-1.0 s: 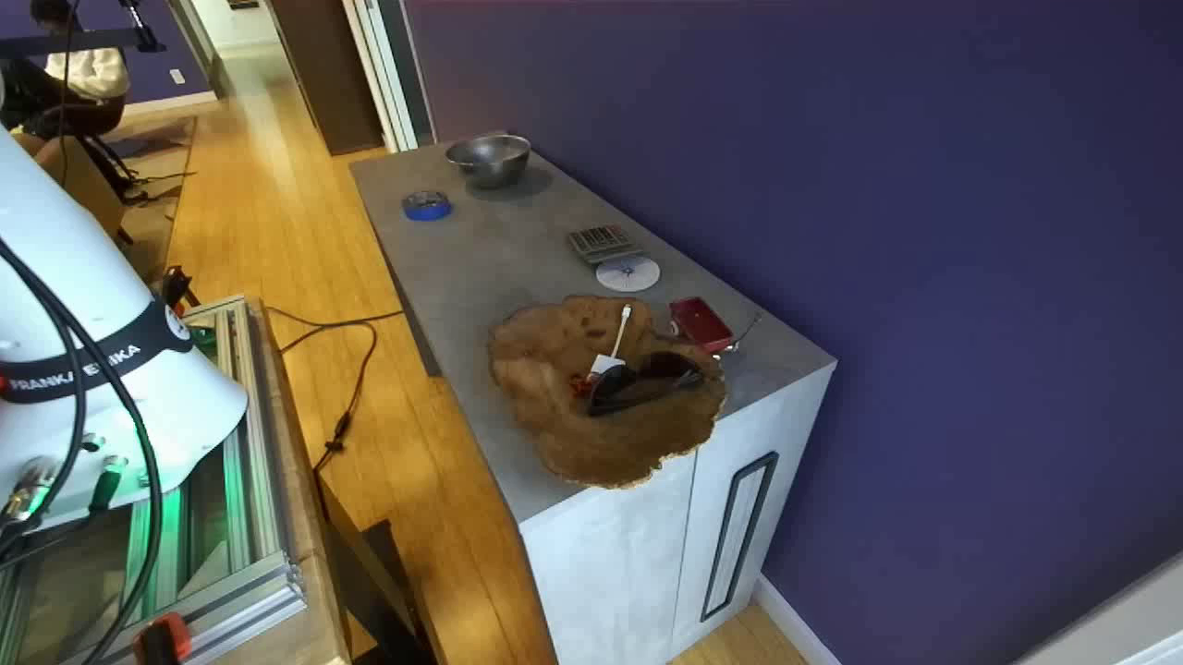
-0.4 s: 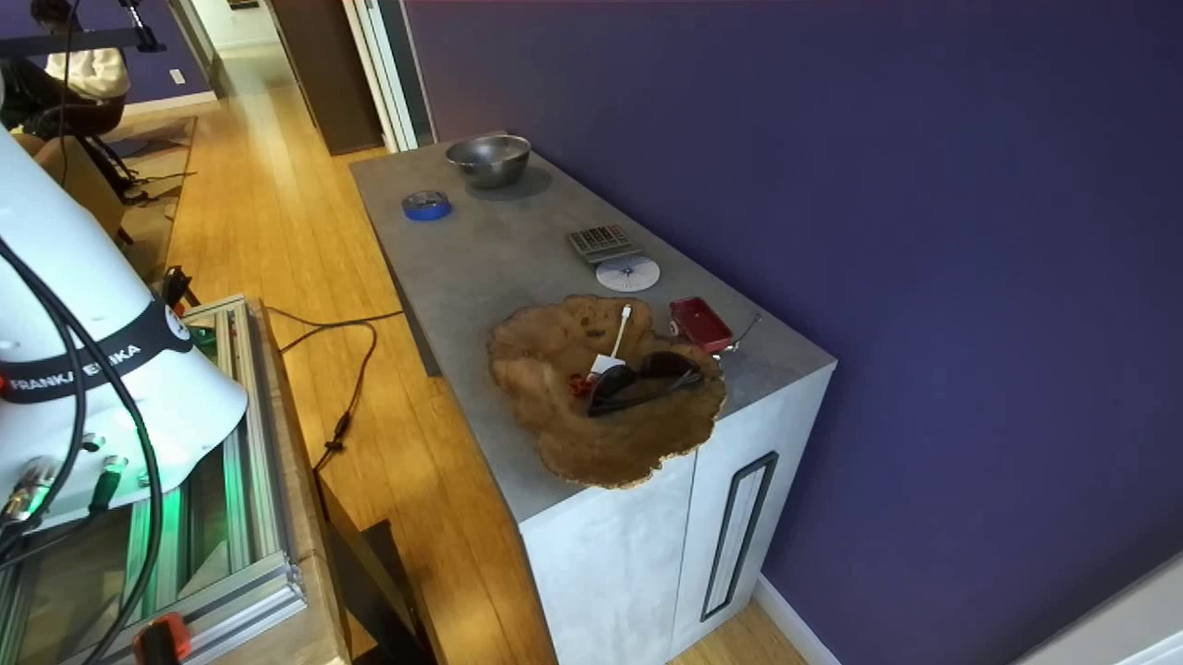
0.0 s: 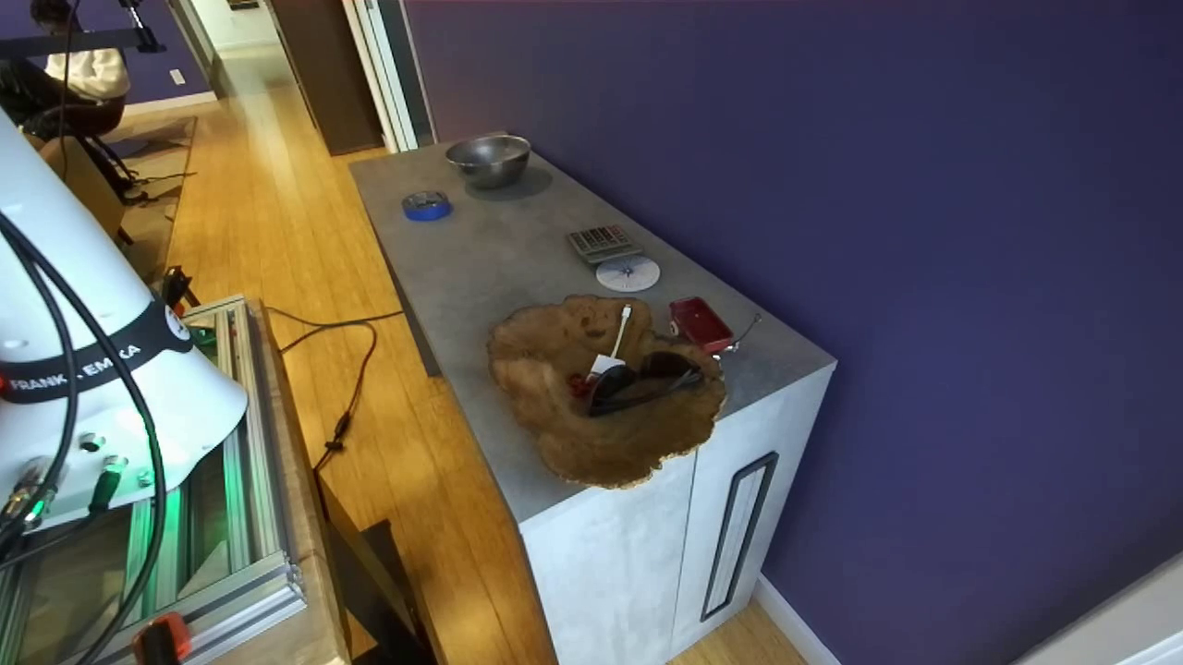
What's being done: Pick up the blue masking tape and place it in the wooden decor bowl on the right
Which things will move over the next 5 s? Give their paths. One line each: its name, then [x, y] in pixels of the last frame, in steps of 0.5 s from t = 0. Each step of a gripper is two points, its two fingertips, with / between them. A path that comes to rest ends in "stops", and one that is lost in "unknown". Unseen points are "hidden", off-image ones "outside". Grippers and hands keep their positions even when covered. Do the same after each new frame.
gripper: outside [265, 15]/[257, 17] [295, 15]/[283, 10] [388, 71]/[361, 49] [374, 189]/[340, 170] [395, 189]/[362, 171] [423, 210]/[390, 199] [418, 181]/[384, 171] [422, 201]/[392, 191] [434, 208]/[414, 200] [445, 213]/[429, 206]

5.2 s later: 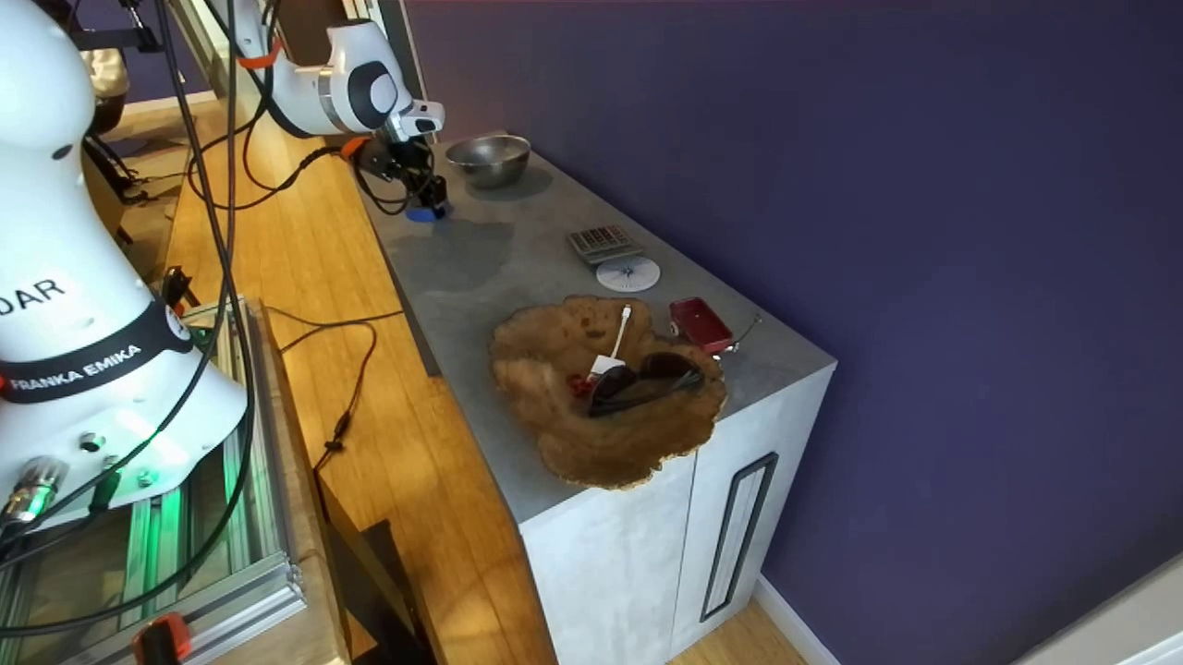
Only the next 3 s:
blue masking tape roll: [427, 207] [448, 183] [468, 176] [534, 209] [561, 248] [579, 311] [595, 366]
gripper: [441, 215]/[431, 210] [459, 190]/[456, 188] [470, 175]/[466, 174] [559, 223]/[556, 222] [579, 239]/[578, 238] [632, 281]/[632, 280] [604, 335]/[606, 329]

